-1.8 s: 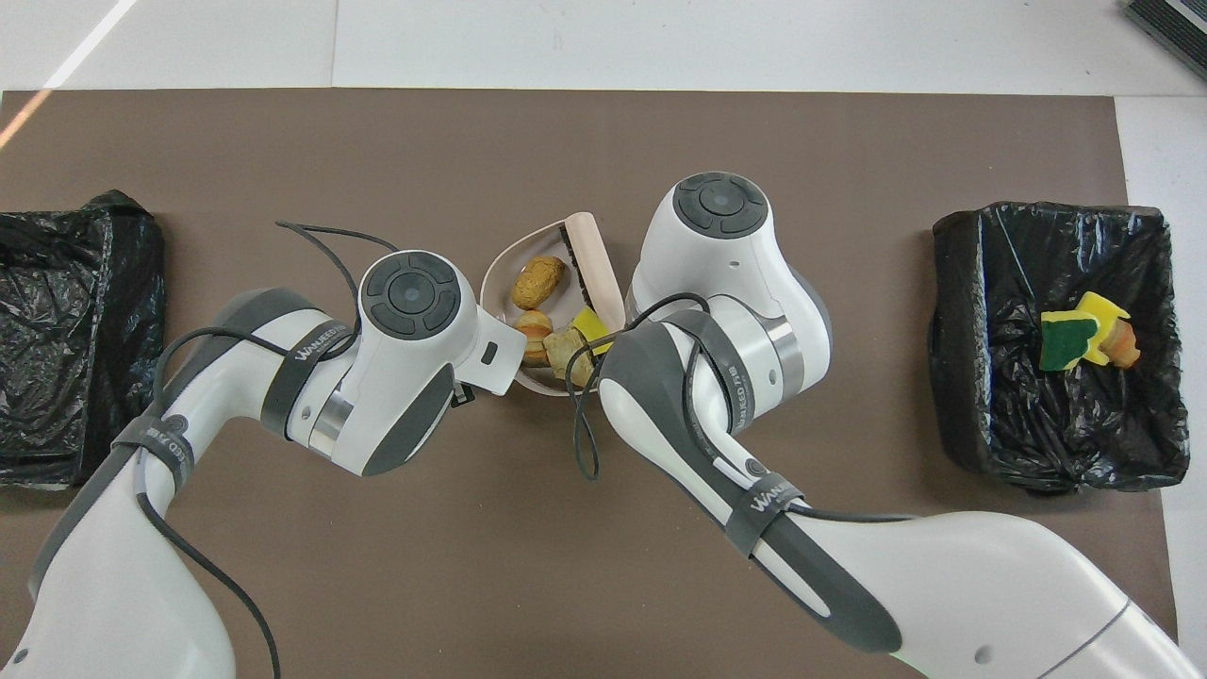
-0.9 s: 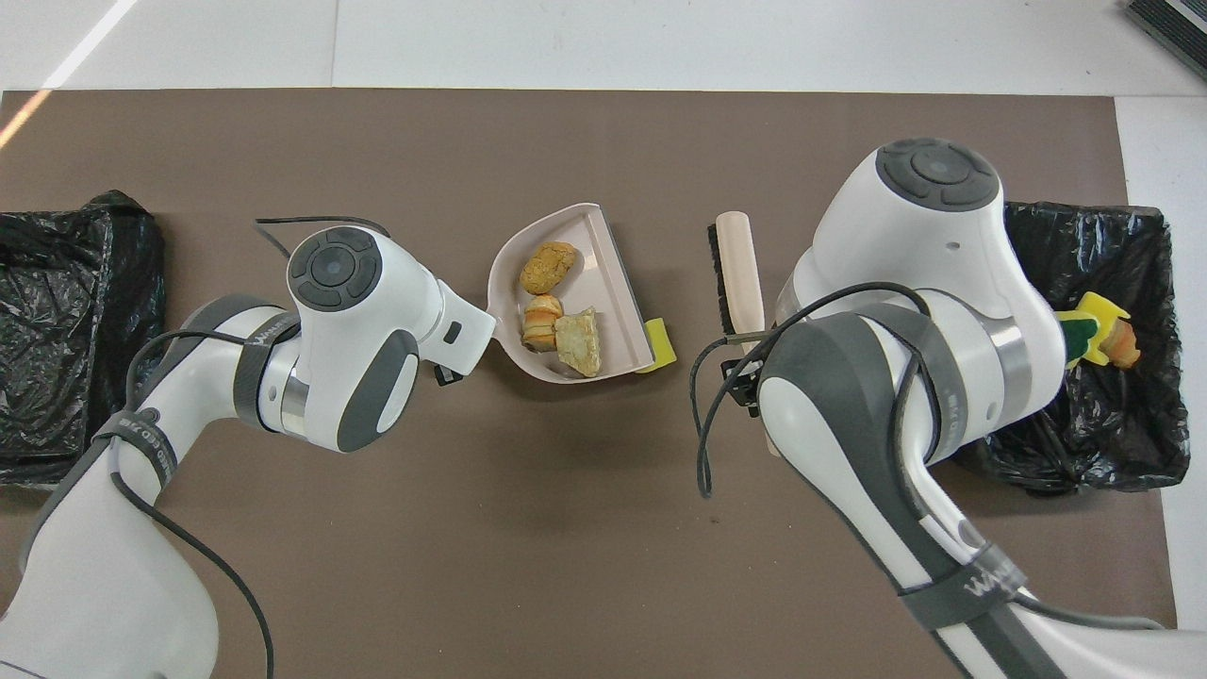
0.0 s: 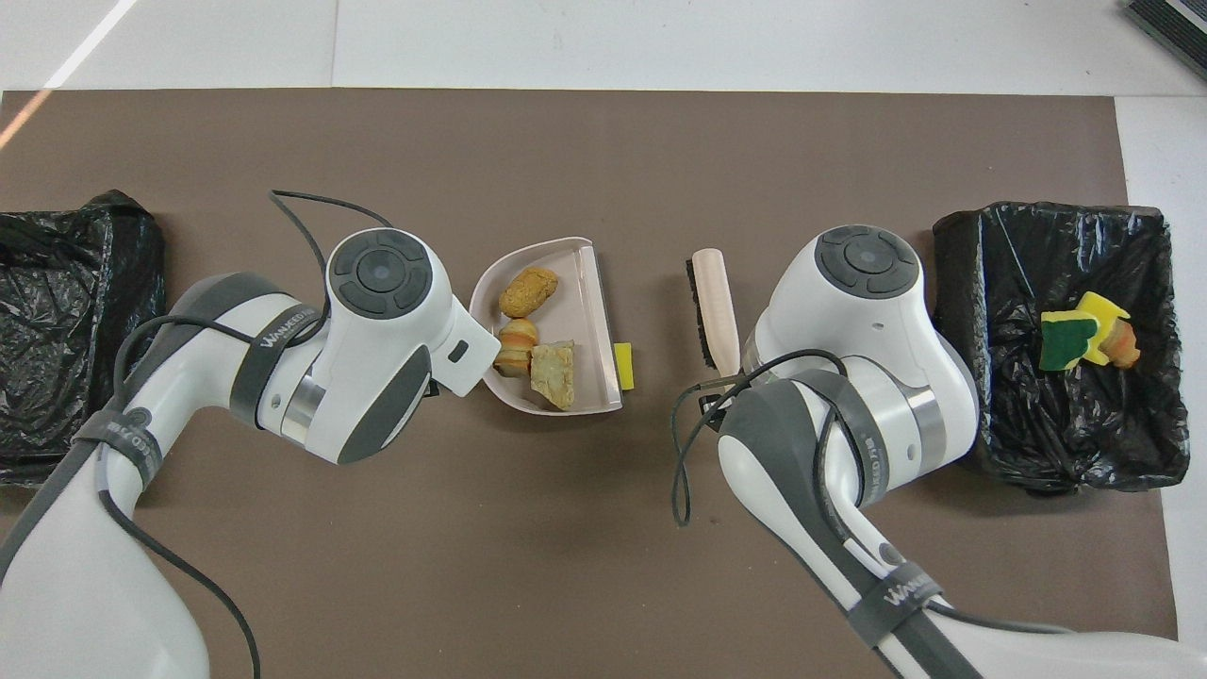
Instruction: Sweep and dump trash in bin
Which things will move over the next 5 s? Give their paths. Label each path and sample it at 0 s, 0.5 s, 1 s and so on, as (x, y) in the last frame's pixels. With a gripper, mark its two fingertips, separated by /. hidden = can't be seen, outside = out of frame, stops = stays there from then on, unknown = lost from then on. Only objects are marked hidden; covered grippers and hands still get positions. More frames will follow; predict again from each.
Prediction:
beige dustpan: (534, 332) (517, 340) (474, 333) (468, 355) (501, 369) (521, 373) (523, 373) (530, 373) (542, 373) stops
beige hand brush: (728, 362) (696, 370) (709, 372) (690, 374) (621, 402) (587, 394) (585, 391) (593, 424) (585, 474) (566, 492) (557, 533)
golden-brown nugget: (528, 292) (504, 300) (462, 292) (462, 316) (497, 330) (523, 336) (527, 336) (536, 335) (549, 332) stops
small striped croissant: (515, 347) (500, 354) (458, 350) (454, 372) (487, 385) (512, 390) (517, 389) (524, 388) (534, 386) stops
pale bread piece: (553, 373) (542, 380) (501, 374) (495, 395) (526, 411) (549, 415) (551, 413) (554, 416) (558, 418) (550, 417) (548, 413)
yellow and green sponge: (617, 368) (605, 370) (588, 370) (589, 370) (594, 372) (591, 373) (578, 373) (586, 386) (594, 414) (586, 420) (584, 426)
robot's left gripper: (428, 369)/(424, 345) (412, 378)/(406, 353) (351, 363)/(345, 338) (361, 389)/(357, 365) (403, 404)/(400, 380) (425, 405)/(422, 381) (428, 403)/(425, 380) (431, 401)/(428, 377) (444, 397)/(442, 373) stops
robot's right gripper: (733, 428)/(714, 432) (718, 432)/(699, 436) (743, 435)/(723, 440) (718, 440)/(698, 444) (625, 465)/(606, 467) (604, 460)/(585, 462) (598, 466)/(576, 466) (612, 503)/(590, 504) (600, 548)/(580, 549) (574, 576)/(553, 576) (567, 622)/(545, 622)

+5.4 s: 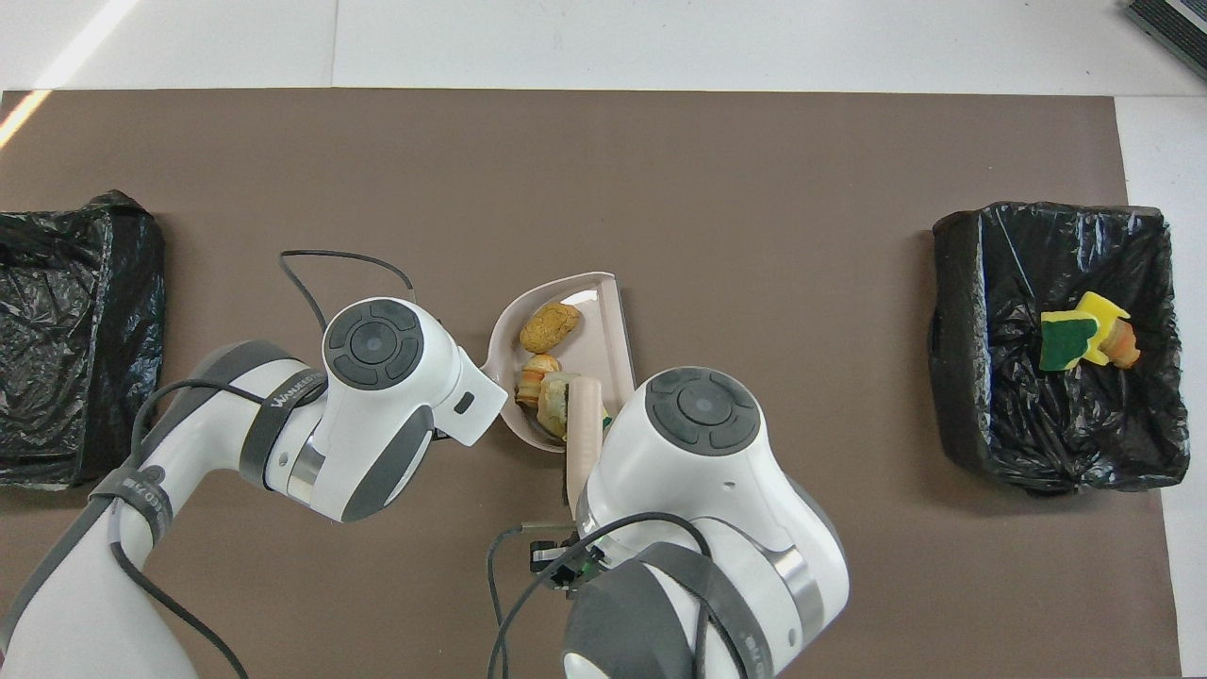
beige dustpan: (545, 368) (543, 357) (513, 344) (444, 297) (331, 258) (139, 270) (29, 302) (0, 319) (0, 330) hidden hidden
beige hand brush: (585, 505) (583, 500) (590, 528) (598, 517) (592, 491) (588, 485) (591, 482) (603, 477) (613, 471) stops
golden-brown nugget: (549, 326) (543, 319) (510, 305) (445, 257) (335, 214) (152, 223) hidden hidden hidden (48, 291) (52, 295)
small striped croissant: (537, 379) (534, 374) (501, 360) (437, 316) (326, 280) (144, 290) hidden hidden hidden (9, 331) (5, 336)
pale bread piece: (556, 404) (560, 396) (529, 383) (464, 338) (350, 305) (160, 321) hidden hidden hidden (27, 367) (22, 370)
yellow and green sponge: (594, 415) (599, 395) (562, 385) (497, 344) (384, 313) (191, 329) hidden hidden hidden (61, 380) (68, 384)
robot's left gripper: (449, 396)/(446, 372) (449, 395)/(444, 372) (416, 380)/(412, 357) (353, 341)/(349, 316) (218, 288)/(215, 260) outside outside outside outside outside outside
robot's right gripper: (598, 587)/(575, 587) (602, 587)/(577, 588) (603, 631)/(578, 630) (608, 599)/(584, 597) (600, 568)/(578, 566) (600, 555)/(580, 556) (605, 553)/(585, 553) (612, 541)/(588, 541) (651, 502)/(578, 499) (742, 408)/(665, 407) (902, 319)/(818, 314)

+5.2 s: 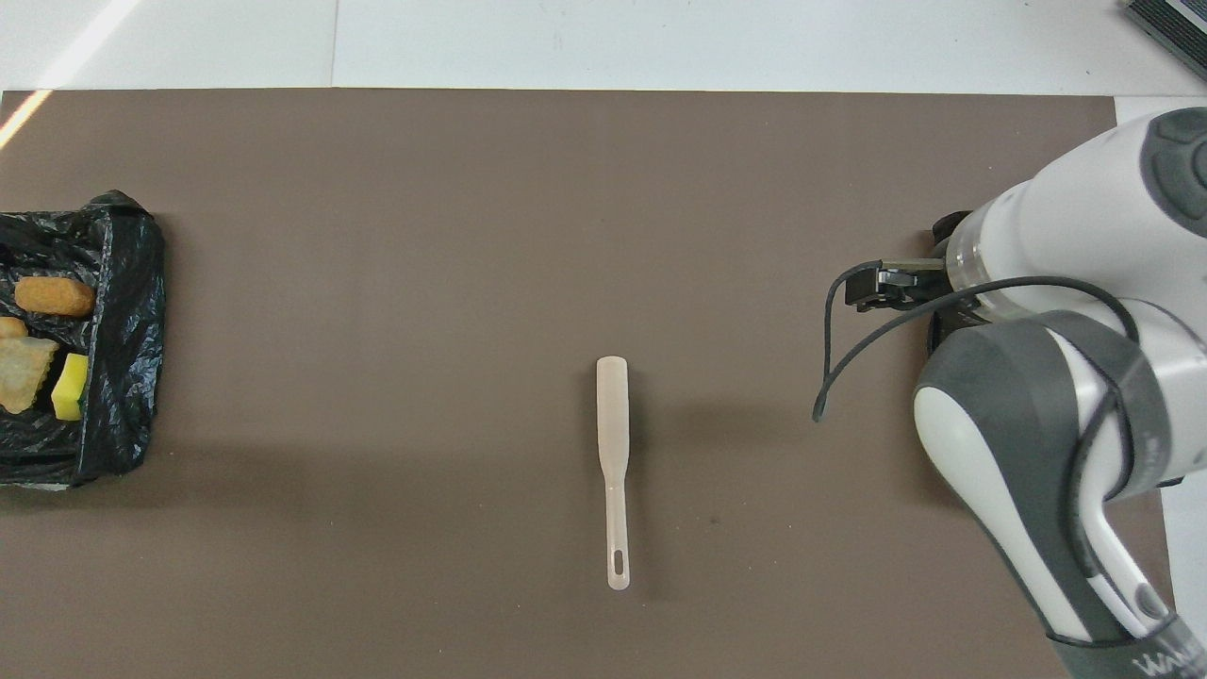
beige dustpan: hidden (28, 309) (165, 293) (312, 273) (452, 267) (542, 249) (579, 224) (594, 220) (610, 215) stops
robot's left gripper: outside outside (11, 339)/(4, 309) (197, 353)/(179, 329) (373, 376)/(349, 359) (539, 376)/(512, 370) (572, 315)/(546, 311) (605, 302)/(581, 298) (613, 307)/(589, 305) (612, 308)/(588, 308) (605, 280)/(533, 284)
robot's right gripper: (948, 308)/(858, 301) (1030, 303)/(930, 291) (1102, 306)/(992, 295) outside/(1104, 321) outside/(1096, 343) stops

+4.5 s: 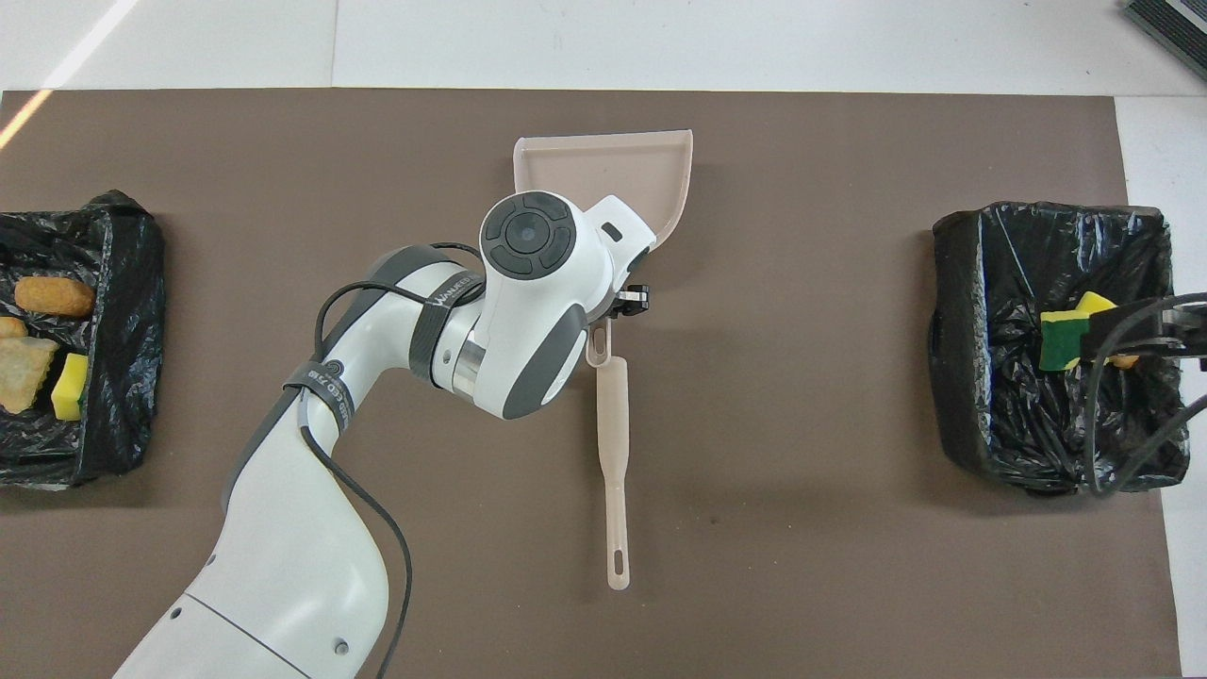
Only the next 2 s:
robot's left gripper: (612, 308)/(588, 308) (606, 281)/(534, 284) (508, 259)/(427, 267) (324, 250)/(239, 257) (200, 283)/(107, 282)

